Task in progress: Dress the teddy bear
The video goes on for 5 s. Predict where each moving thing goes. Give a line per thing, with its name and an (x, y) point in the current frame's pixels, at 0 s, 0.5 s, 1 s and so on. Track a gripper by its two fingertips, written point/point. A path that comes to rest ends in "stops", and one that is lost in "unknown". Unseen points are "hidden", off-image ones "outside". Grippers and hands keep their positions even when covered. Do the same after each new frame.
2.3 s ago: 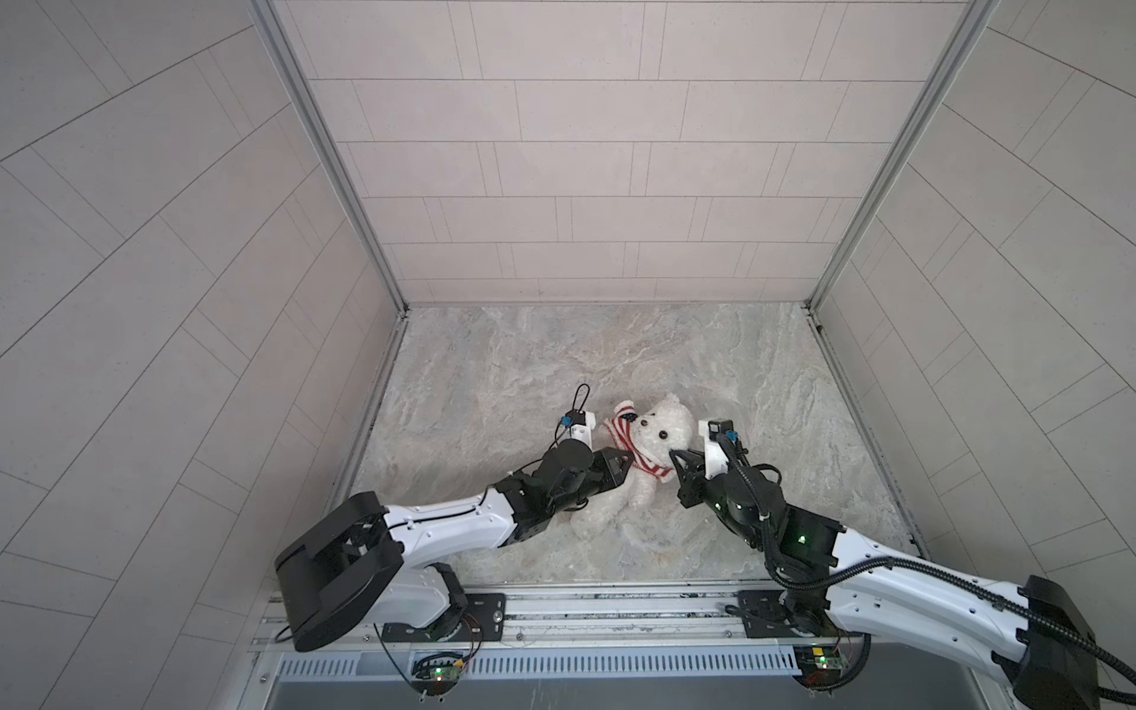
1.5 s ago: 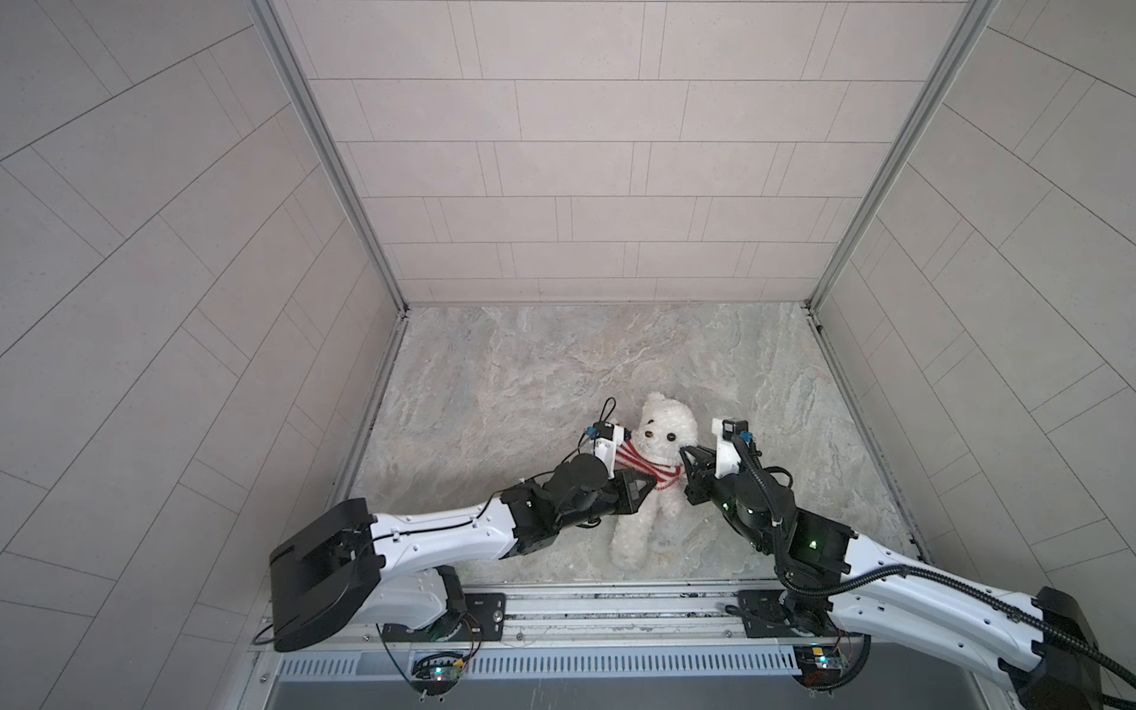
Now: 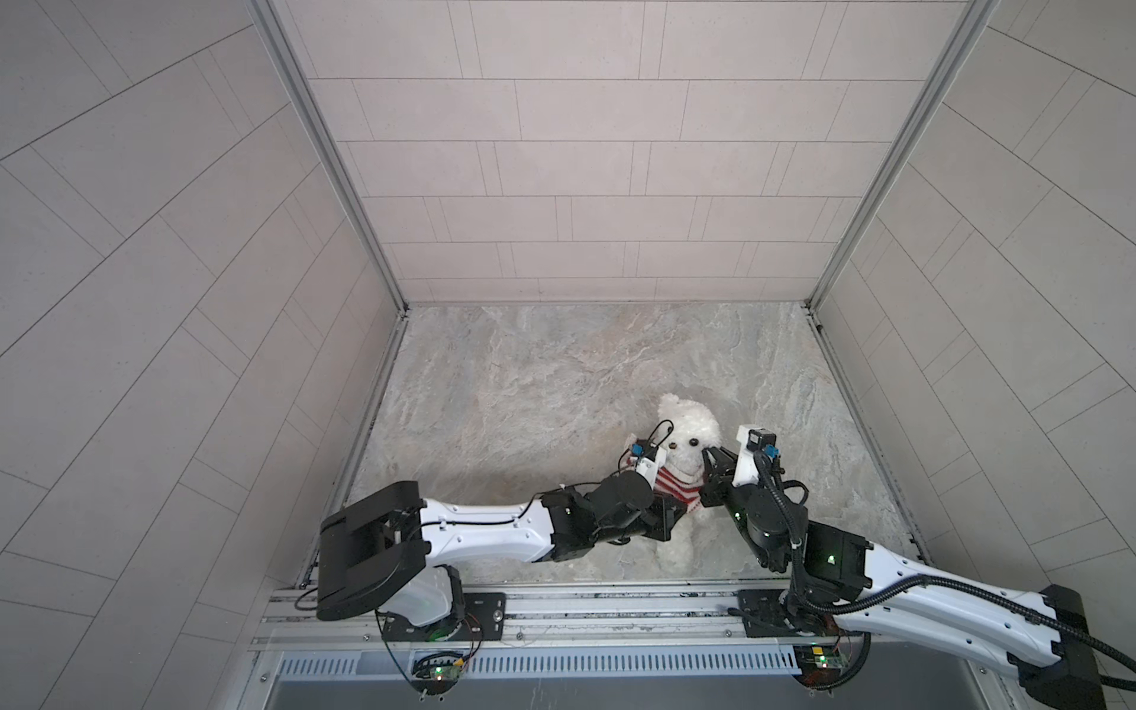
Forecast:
white teddy bear: (678, 469) (673, 464) (668, 458) (663, 454) (657, 454) (652, 454) (654, 453) (660, 451) (664, 446) (668, 444) (674, 442)
red and white striped sweater: (671, 485) (664, 474) (657, 464) (650, 456) (643, 455) (636, 455) (638, 453) (646, 451) (651, 444) (656, 443) (662, 441)
left gripper: (683, 502)/(685, 508) (664, 497)/(667, 504) (645, 492)/(648, 500) (629, 486)/(632, 495) (622, 477)/(626, 488) (615, 469)/(620, 480) (620, 467)/(624, 477) (632, 470)/(635, 477) (643, 476)/(648, 483) (651, 472)/(655, 478) (654, 464)/(658, 470)
right gripper: (703, 449)/(708, 447) (698, 454)/(706, 452) (694, 459)/(704, 457) (689, 463)/(702, 461) (684, 462)/(695, 460) (678, 462)/(688, 458) (680, 463)/(689, 461) (685, 467)/(696, 465) (690, 460)/(699, 460) stops

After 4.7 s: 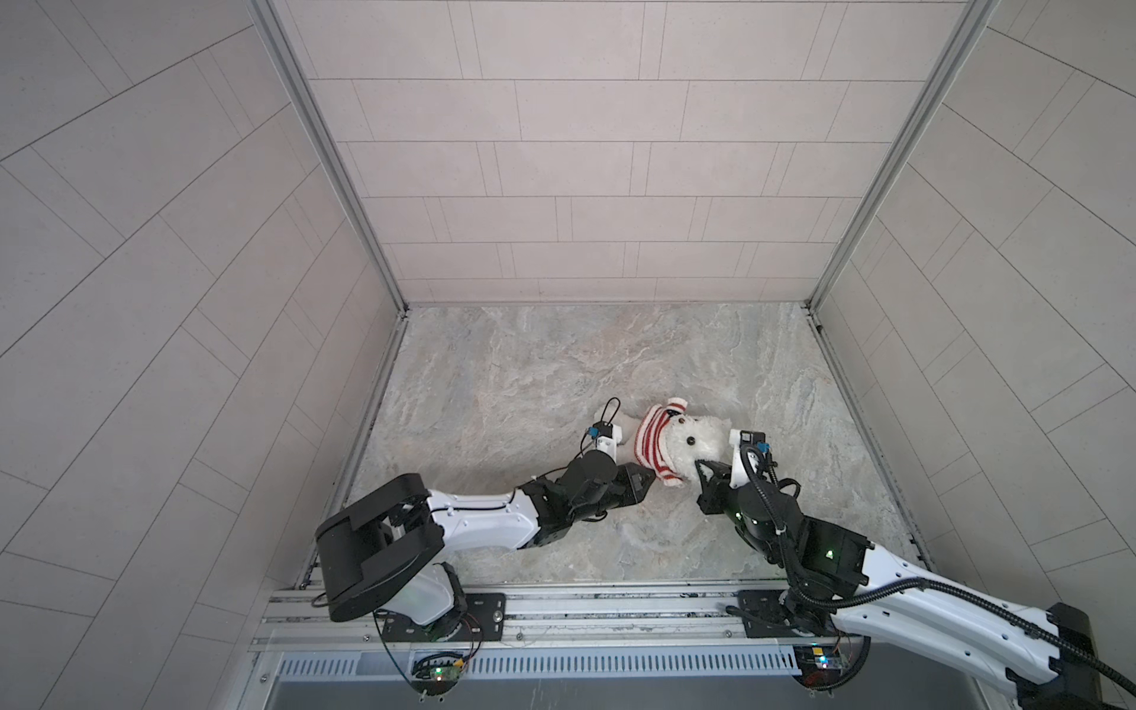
white teddy bear: (671, 444) (676, 440) (678, 440) (672, 451) (663, 459) (661, 457) (666, 451) (667, 452) (669, 453) (671, 454) (660, 466)
red and white striped sweater: (659, 442) (664, 440) (665, 439) (657, 450) (647, 460) (645, 458) (651, 451) (654, 451) (656, 452) (659, 453) (640, 475)
left gripper: (653, 469)/(657, 474) (655, 461)/(659, 467) (656, 460)/(660, 466) (647, 474)/(650, 479) (637, 486)/(640, 491) (635, 485)/(638, 489) (637, 474)/(639, 479) (638, 472)/(640, 477) (640, 469)/(640, 475) (641, 467)/(641, 472) (611, 496)/(613, 501)

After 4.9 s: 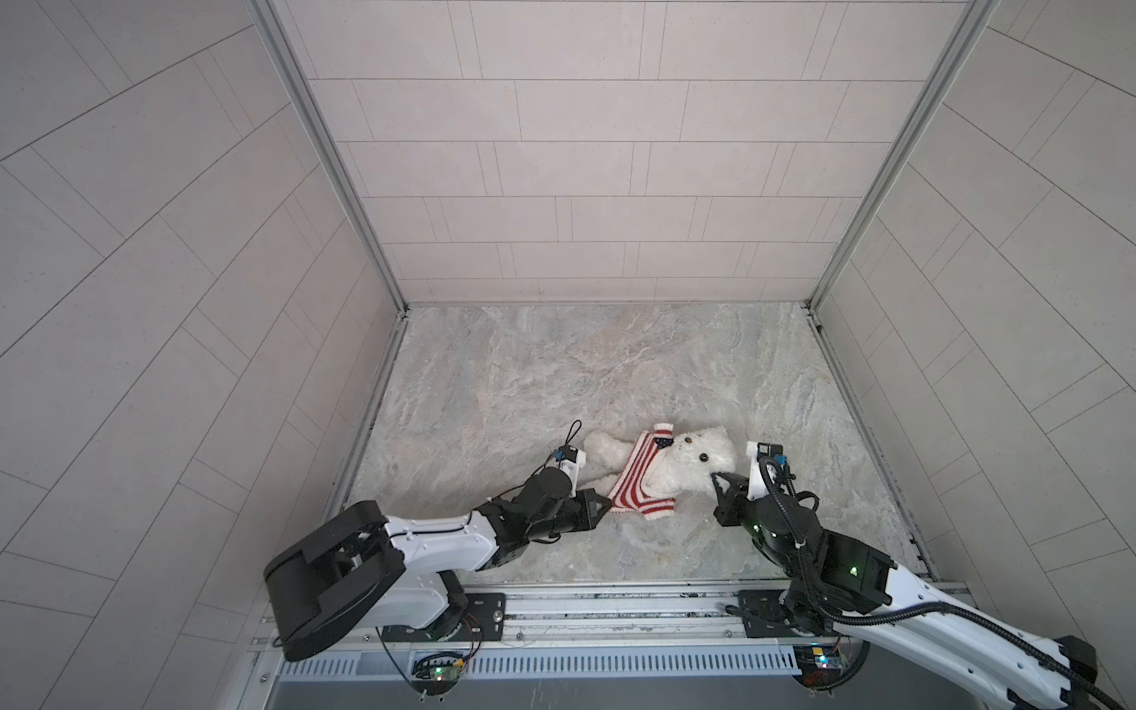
white teddy bear: (660, 467) (658, 463) (655, 458) (654, 457) (653, 457) (647, 456) (634, 460) (623, 470) stops
red and white striped sweater: (641, 476) (639, 470) (635, 463) (630, 461) (630, 461) (628, 462) (617, 473) (611, 492) stops
left gripper: (611, 499)/(612, 504) (613, 484)/(613, 490) (614, 469)/(614, 474) (599, 465)/(599, 471) (601, 465)/(601, 471) (612, 472)/(612, 478) (607, 478)/(607, 483) (607, 479)/(607, 485) (609, 481)/(609, 486) (605, 479)/(605, 485) (600, 477)/(600, 483)
right gripper: (710, 472)/(717, 472) (703, 471)/(710, 470) (699, 467)/(706, 467) (703, 468)/(710, 467) (700, 468)/(707, 466) (685, 463)/(692, 461) (669, 463)/(676, 458) (653, 469)/(660, 461) (657, 465)/(664, 458) (651, 479)/(659, 470) (659, 477)/(666, 469)

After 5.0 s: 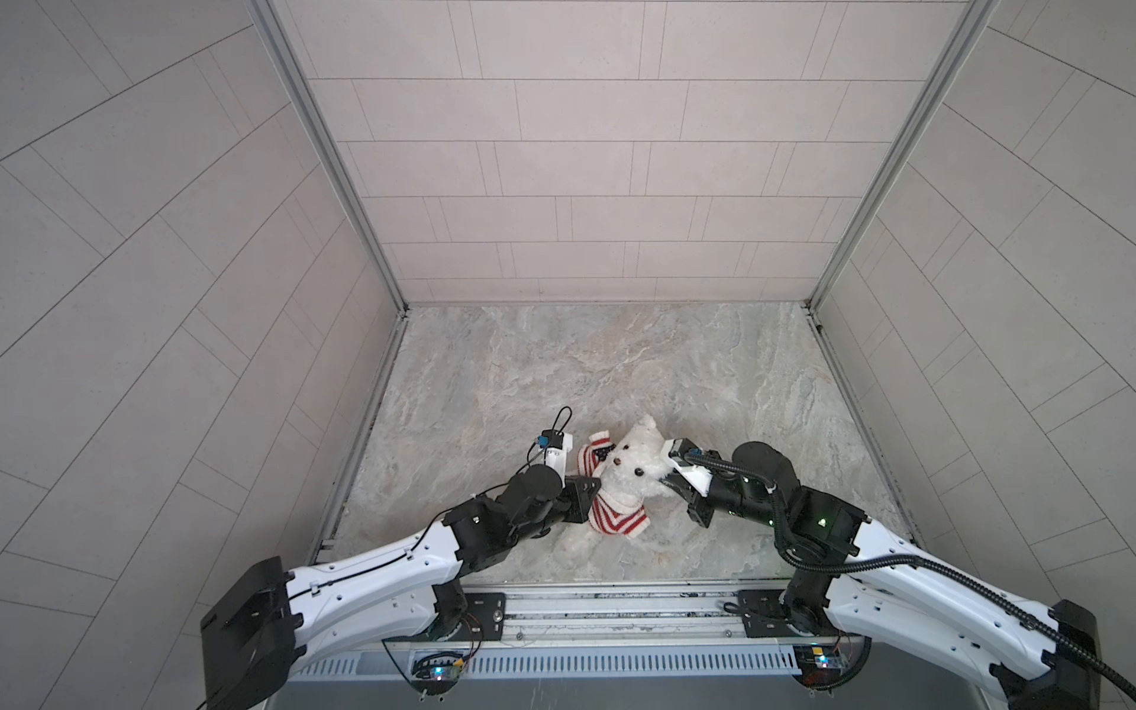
white teddy bear: (623, 477) (623, 475) (623, 473) (625, 469) (630, 461) (634, 454) (635, 456) (637, 455) (633, 458) (624, 461) (615, 454)
red and white striped sweater: (607, 492) (607, 489) (608, 486) (611, 481) (618, 474) (624, 467) (623, 468) (624, 467) (618, 468) (610, 472) (601, 468)
left gripper: (600, 477)/(600, 483) (590, 479)/(590, 485) (592, 486)/(593, 492) (600, 489)/(601, 494) (597, 487)/(599, 493) (595, 484)/(596, 492) (611, 476)/(613, 485) (615, 473)/(617, 481) (603, 459)/(603, 468) (595, 456)/(593, 464) (582, 456)/(581, 462)
right gripper: (659, 477)/(666, 469) (659, 472)/(666, 465) (657, 468)/(665, 461) (660, 461)/(667, 455) (667, 454)/(675, 449) (675, 449)/(682, 444) (675, 450)/(682, 445) (676, 451)/(683, 446) (672, 453)/(678, 448) (664, 453)/(670, 448) (660, 446)/(665, 441)

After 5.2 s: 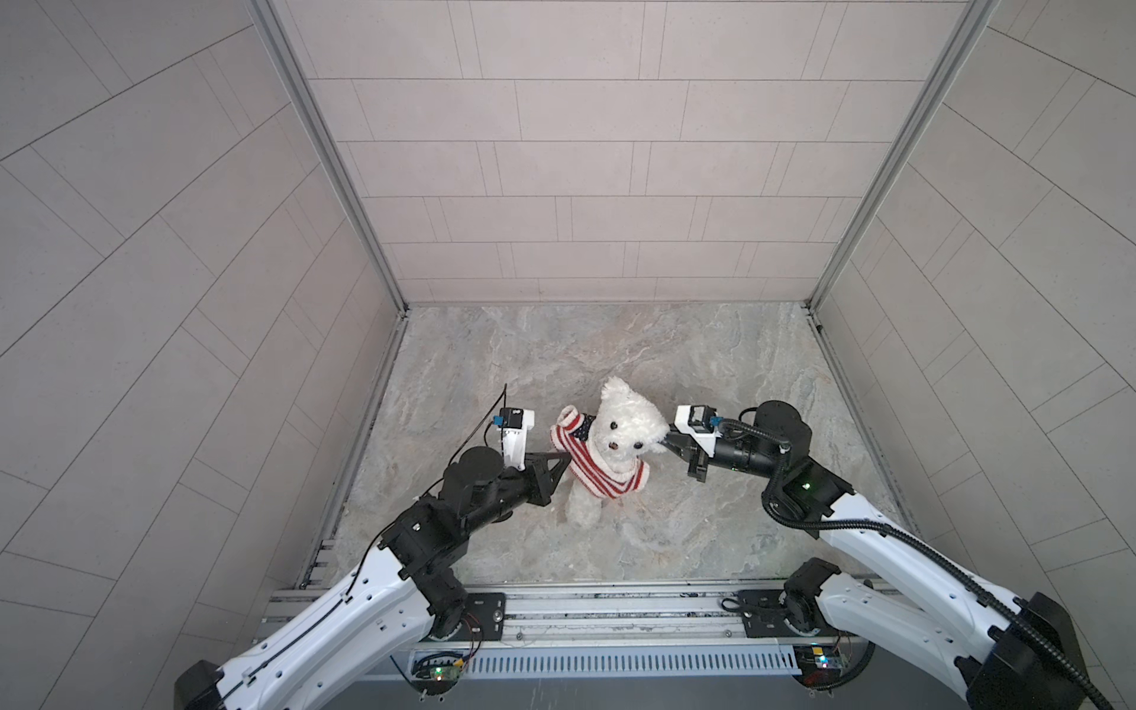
white teddy bear: (611, 447) (609, 445) (609, 442) (616, 435) (616, 428) (618, 428) (623, 428) (631, 425) (625, 433) (617, 444) (609, 471)
red and white striped sweater: (596, 461) (597, 459) (601, 458) (610, 454) (608, 446) (611, 446) (613, 448) (617, 449) (614, 454) (608, 465) (603, 497)
left gripper: (572, 453)/(572, 458) (561, 442)/(561, 451) (557, 436)/(557, 446) (568, 439)/(568, 448) (568, 444)/(568, 453) (568, 446)/(568, 454) (567, 447)/(568, 455) (568, 454)/(568, 461) (563, 459)/(564, 465) (554, 459)/(560, 466) (549, 440)/(574, 454)
right gripper: (660, 440)/(664, 435) (664, 434)/(666, 427) (667, 426)/(667, 418) (665, 414)/(666, 405) (662, 400)/(666, 390) (664, 399)/(670, 388) (670, 403)/(677, 393) (680, 403)/(686, 394) (675, 412)/(680, 404) (670, 425)/(675, 416) (658, 442)/(661, 433)

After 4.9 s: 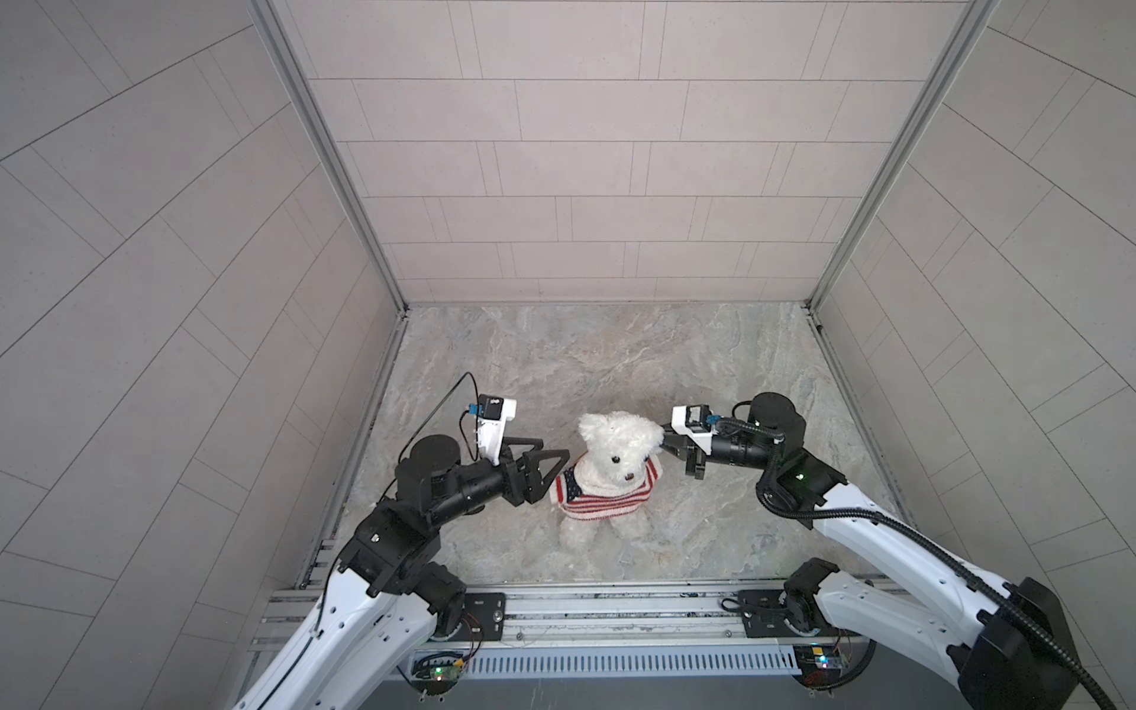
white teddy bear: (609, 469) (609, 482) (609, 480) (596, 466) (575, 462) (580, 465) (578, 466) (573, 463) stops
red and white striped sweater: (603, 493) (599, 511) (600, 510) (586, 488) (574, 478) (585, 480) stops
left gripper: (543, 442)/(570, 454) (571, 435)/(592, 450) (590, 439)/(595, 449) (582, 416)/(582, 424) (541, 408)/(543, 417) (534, 430)/(537, 439) (536, 448)/(541, 456) (551, 485)/(557, 494) (557, 501)/(563, 509) (557, 488)/(564, 496) (562, 476)/(567, 488)
right gripper: (659, 440)/(662, 431) (654, 448)/(656, 437) (652, 445)/(654, 434) (650, 421)/(663, 398) (652, 421)/(673, 398) (612, 483)/(620, 459) (598, 500)/(599, 484) stops

